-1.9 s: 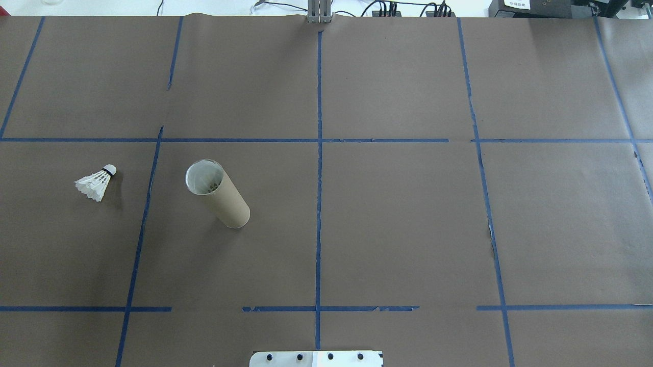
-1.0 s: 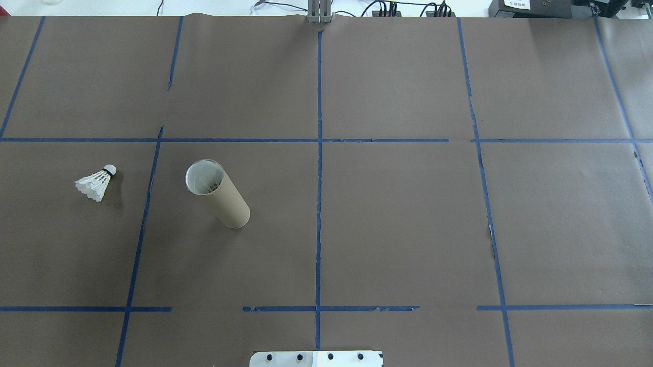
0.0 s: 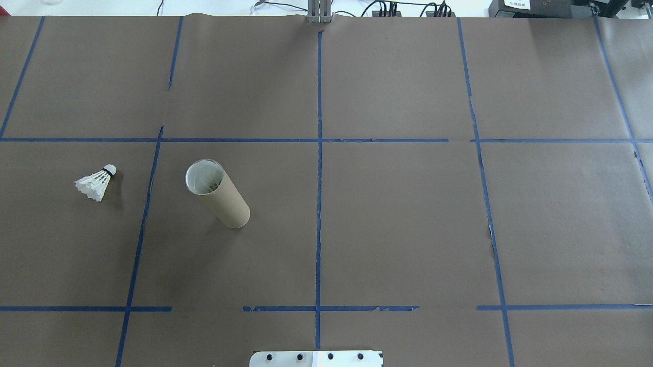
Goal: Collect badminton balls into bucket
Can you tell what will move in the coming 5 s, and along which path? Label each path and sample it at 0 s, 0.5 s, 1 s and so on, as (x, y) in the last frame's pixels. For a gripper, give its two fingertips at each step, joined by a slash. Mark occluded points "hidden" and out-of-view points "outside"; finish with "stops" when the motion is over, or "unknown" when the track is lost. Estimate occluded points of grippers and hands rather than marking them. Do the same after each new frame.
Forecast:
white shuttlecock: (97, 182) (97, 182) (97, 182) (97, 182) (97, 182) (97, 182) (98, 180) (106, 178) (115, 162) (125, 111) (148, 105)
black two-finger gripper: outside outside (32, 147)/(12, 179) (71, 157)/(54, 192) (88, 157)/(74, 191) (99, 158)/(84, 188) (106, 163)/(92, 182) (109, 169)/(104, 174) (120, 153)/(115, 158) (135, 101)/(127, 108) (165, 96)/(154, 103)

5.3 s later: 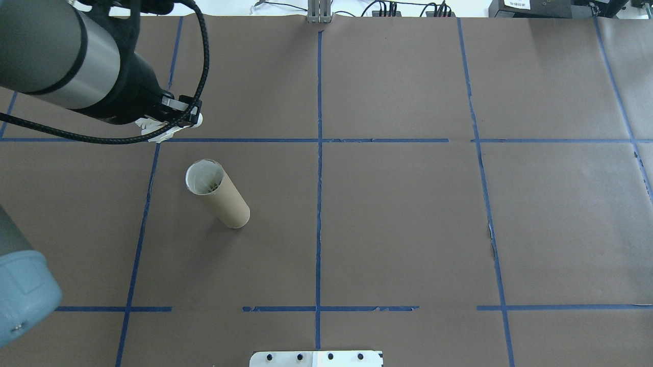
white shuttlecock: (166, 122) (182, 104) (186, 88) hidden hidden hidden (204, 175) stops
black two-finger gripper: (188, 115)/(175, 121) (200, 103)/(188, 105) (204, 108)/(193, 106) (209, 147)/(199, 143) (212, 165)/(203, 160) (216, 180)/(207, 174) (219, 189)/(208, 180) (222, 193)/(205, 178) (214, 182)/(191, 159) (145, 119)/(114, 89) (55, 67)/(22, 33)

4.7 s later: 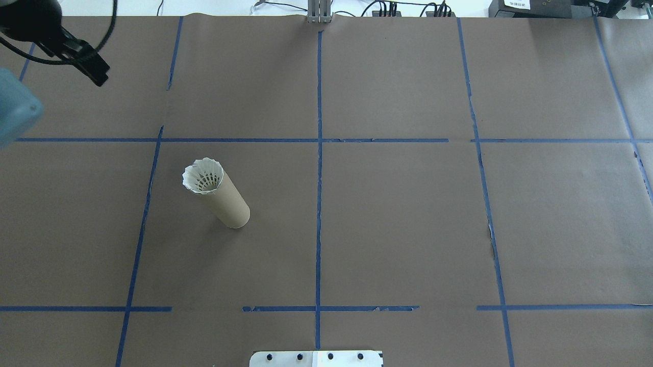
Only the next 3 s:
black two-finger gripper: (103, 83)/(67, 49) (32, 59)/(0, 25) outside outside outside outside outside

